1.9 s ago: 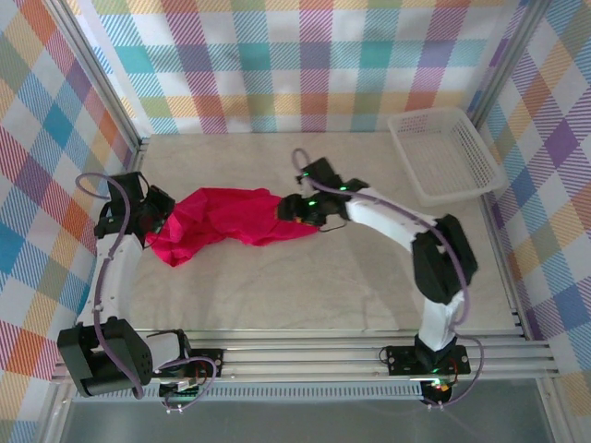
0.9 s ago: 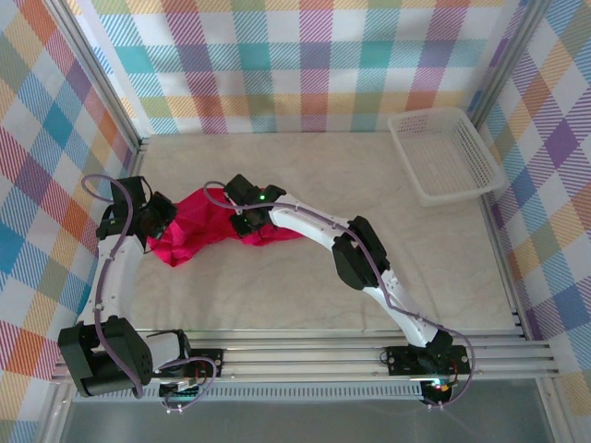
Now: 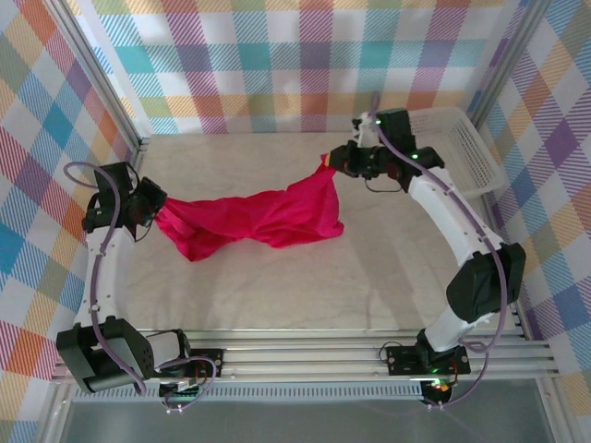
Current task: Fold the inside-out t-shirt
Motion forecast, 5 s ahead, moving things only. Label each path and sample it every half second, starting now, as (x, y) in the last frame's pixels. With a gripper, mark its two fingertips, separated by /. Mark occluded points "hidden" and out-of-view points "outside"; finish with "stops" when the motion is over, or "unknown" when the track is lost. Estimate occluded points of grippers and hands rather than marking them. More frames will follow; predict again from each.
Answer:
red t-shirt: (260, 215) (277, 182) (292, 198) (288, 237) (290, 245) (290, 243) (290, 240) (290, 232) (293, 228) (294, 226) (301, 217)
robot's left gripper: (160, 196)/(160, 196) (125, 138)/(125, 138) (111, 109)/(111, 109) (202, 166)/(214, 157) (210, 242)/(227, 239) (204, 294)/(220, 289) (217, 255)/(217, 255) (167, 230)/(167, 230) (171, 193)/(182, 185) (216, 259)/(231, 256) (186, 214)/(186, 214)
robot's right gripper: (329, 161)/(329, 161) (421, 110)/(421, 110) (457, 117)/(457, 117) (369, 141)/(376, 146) (339, 217)/(361, 221) (351, 287)/(374, 290) (353, 287)/(353, 287) (389, 246)/(389, 246) (384, 220)/(384, 220) (382, 222)/(382, 222) (393, 222)/(393, 222)

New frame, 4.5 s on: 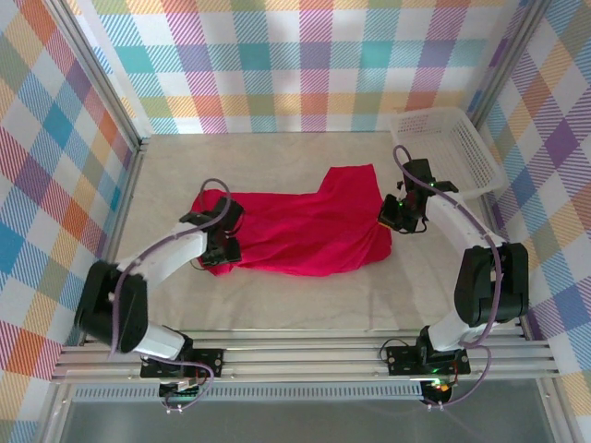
red t-shirt: (294, 226) (301, 217) (260, 214) (260, 214) (260, 214) (260, 214) (269, 216) (280, 217) (290, 229) (297, 233) (299, 234)
robot's left gripper: (216, 259)/(231, 257) (184, 213)/(184, 213) (168, 216)/(168, 216) (172, 217)/(172, 217) (168, 216)/(168, 216) (168, 212)/(168, 212) (174, 218)/(174, 218) (166, 212)/(166, 212) (155, 218)/(161, 212) (250, 211)/(260, 209) (323, 240)/(331, 249)
robot's right gripper: (382, 222)/(382, 222) (394, 222)/(394, 222) (399, 225)/(399, 225) (288, 249)/(312, 250) (304, 244)/(304, 244) (335, 239)/(349, 242) (266, 254)/(295, 248) (314, 245)/(314, 245) (361, 250)/(361, 250) (359, 248)/(367, 250) (375, 256)/(389, 260)

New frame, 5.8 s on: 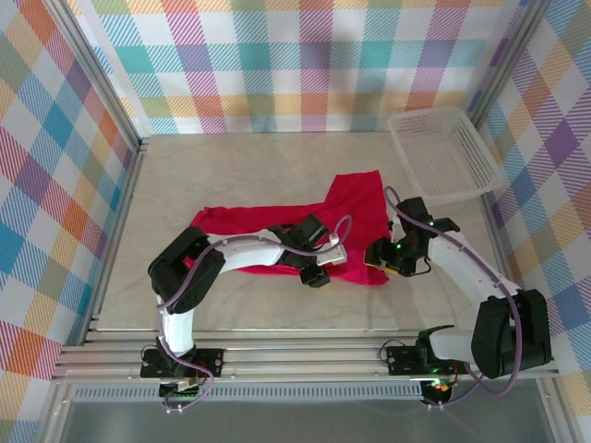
robot's left gripper: (322, 268)/(326, 280) (327, 258)/(327, 258) (305, 254)/(312, 271) (322, 243)/(332, 261) (334, 234)/(346, 251) (335, 234)/(335, 234) (329, 205)/(329, 205) (322, 210)/(322, 210) (314, 209)/(315, 209) (312, 203)/(312, 203) (301, 218)/(317, 222)
robot's right gripper: (369, 262)/(385, 268) (353, 269)/(370, 274) (367, 258)/(367, 258) (371, 234)/(371, 234) (366, 217)/(366, 217) (376, 220)/(376, 220) (369, 209)/(376, 212) (334, 239)/(346, 242) (339, 223)/(339, 223) (360, 234)/(360, 234) (367, 246)/(367, 246)

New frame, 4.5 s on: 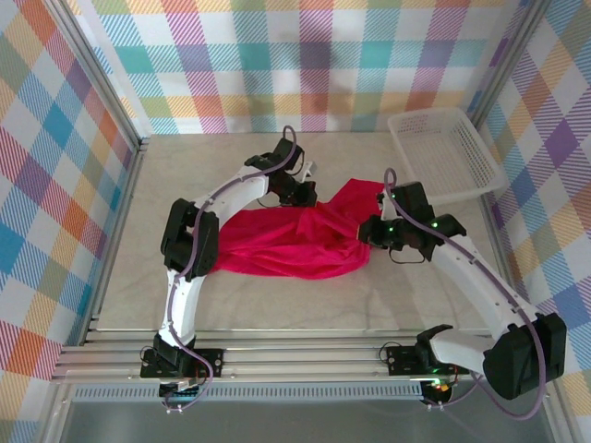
robot's left gripper: (312, 203)/(312, 203) (303, 218)/(318, 222) (330, 257)/(343, 259) (332, 235)/(332, 235) (320, 229)/(320, 229) (330, 233)/(330, 233) (330, 229)/(330, 229) (329, 229)/(329, 229) (320, 222)/(320, 222) (304, 223)/(308, 220) (269, 226)/(279, 223)
robot's right gripper: (361, 235)/(361, 235) (367, 246)/(367, 246) (367, 243)/(367, 243) (372, 256)/(372, 256) (367, 256)/(367, 256) (355, 240)/(356, 241) (337, 240)/(346, 247) (336, 245)/(336, 245) (358, 223)/(358, 223) (366, 226)/(366, 226) (319, 231)/(322, 232)

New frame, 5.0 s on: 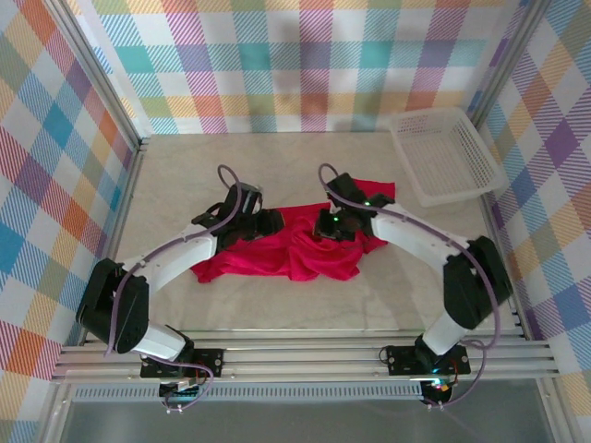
robot's left gripper: (269, 225)/(279, 222) (254, 242)/(263, 238) (223, 244)/(230, 237) (225, 244)/(231, 239) (292, 237)/(304, 242) (314, 243)/(322, 246) (308, 244)/(308, 244) (307, 227)/(318, 232) (305, 241)/(314, 246) (306, 224)/(306, 224) (311, 238)/(311, 238)
robot's right gripper: (320, 232)/(322, 232) (311, 225)/(311, 225) (331, 208)/(331, 208) (327, 214)/(327, 214) (322, 221)/(322, 221) (324, 219)/(324, 219) (327, 218)/(327, 218) (335, 214)/(335, 214) (332, 213)/(332, 213) (338, 220)/(338, 220) (339, 219)/(339, 219)

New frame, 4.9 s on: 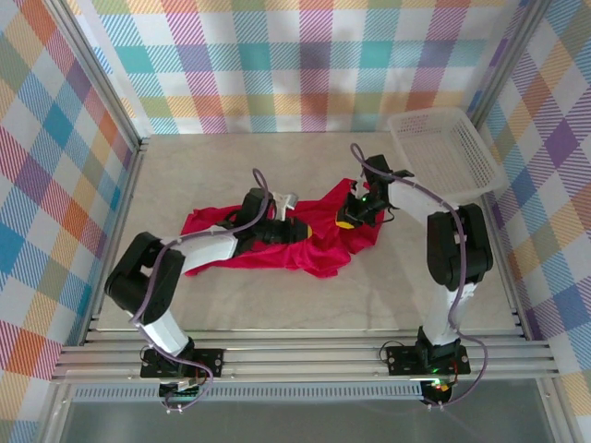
red t-shirt: (286, 233) (287, 233) (287, 233) (287, 233) (287, 232) (284, 233) (282, 234) (291, 232) (304, 228) (286, 195) (262, 150)
robot's left gripper: (310, 232)/(310, 232) (304, 226)/(304, 226) (305, 223)/(305, 223) (305, 223)/(305, 223) (272, 224)/(276, 221) (241, 231)/(243, 229) (207, 223)/(215, 218) (197, 249)/(204, 245) (200, 256)/(208, 252) (202, 234)/(202, 234) (89, 110)/(89, 110)
robot's right gripper: (338, 223)/(338, 223) (335, 206)/(335, 206) (332, 201)/(338, 205) (321, 208)/(329, 211) (339, 204)/(339, 204) (365, 203)/(365, 203) (357, 199)/(357, 199) (402, 187)/(402, 187) (401, 186)/(401, 186) (399, 174)/(399, 174) (443, 102)/(443, 102)

